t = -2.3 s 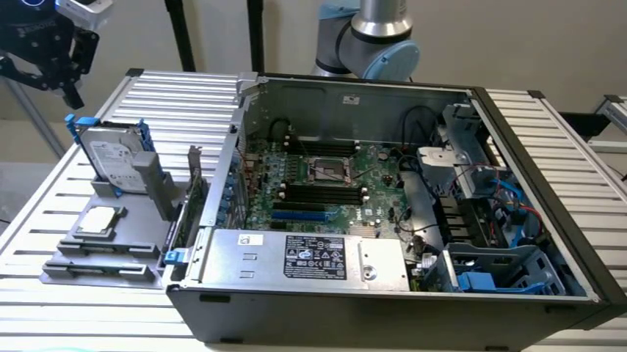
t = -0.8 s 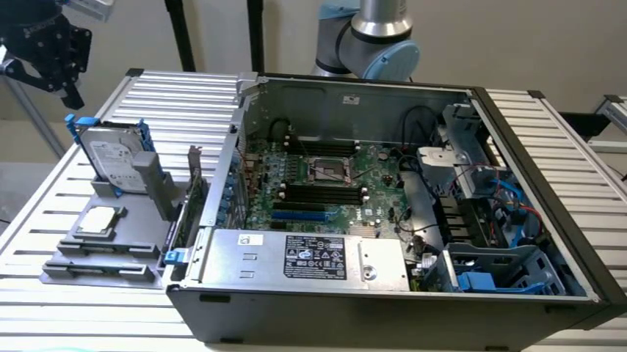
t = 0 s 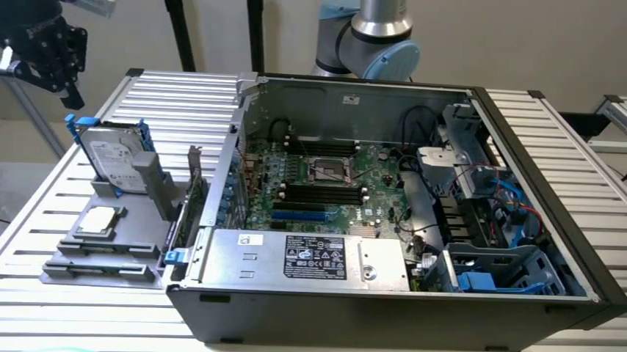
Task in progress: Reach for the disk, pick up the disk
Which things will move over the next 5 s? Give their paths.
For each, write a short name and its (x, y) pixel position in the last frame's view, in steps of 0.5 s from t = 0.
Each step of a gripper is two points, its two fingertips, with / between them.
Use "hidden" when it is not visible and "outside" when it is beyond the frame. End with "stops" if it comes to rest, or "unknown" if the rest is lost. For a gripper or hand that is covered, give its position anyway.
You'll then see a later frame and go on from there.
black robot gripper: (74, 109)/(79, 107) (75, 109)/(79, 106) (75, 108)/(79, 105) (75, 108)/(79, 105) (72, 110)/(82, 101) (70, 114)/(85, 98) (72, 120)/(87, 101) (74, 125)/(90, 104) (76, 130)/(92, 108) (79, 134)/(95, 112) (81, 139)/(97, 117)

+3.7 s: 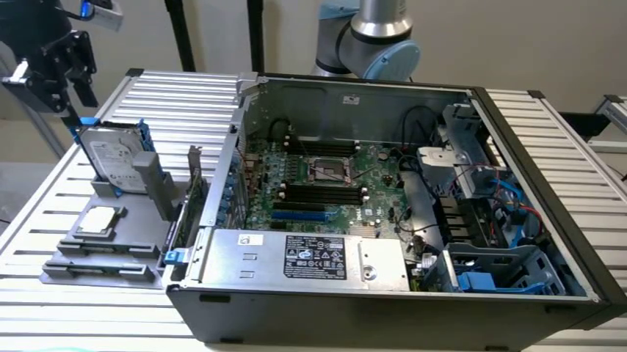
black robot gripper: (74, 127)/(91, 106) (77, 132)/(93, 110) (80, 136)/(96, 114) (82, 140)/(98, 118) (85, 145)/(100, 122) (88, 149)/(102, 126) stops

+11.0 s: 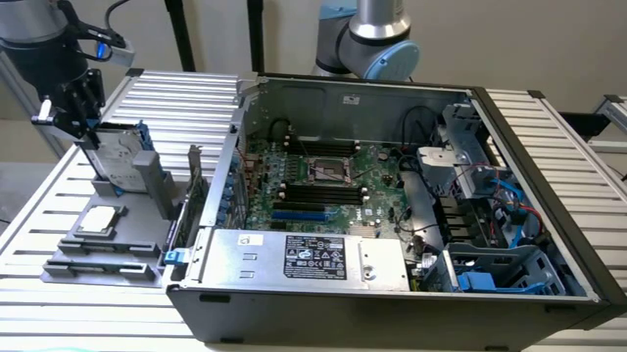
hard disk in blue caddy: (118, 156) (117, 155) (117, 154) (117, 153) (117, 153) (117, 153) (117, 153) (115, 150) (113, 144) (111, 134) (111, 123)
black robot gripper: (92, 149)/(99, 138) (91, 148)/(98, 137) (90, 146)/(97, 136) (90, 145)/(96, 135) (89, 145)/(96, 134) (89, 145)/(96, 134) (89, 145)/(96, 134) (86, 142)/(93, 131) (84, 136)/(90, 125) (80, 125)/(87, 114) (77, 113)/(84, 103)

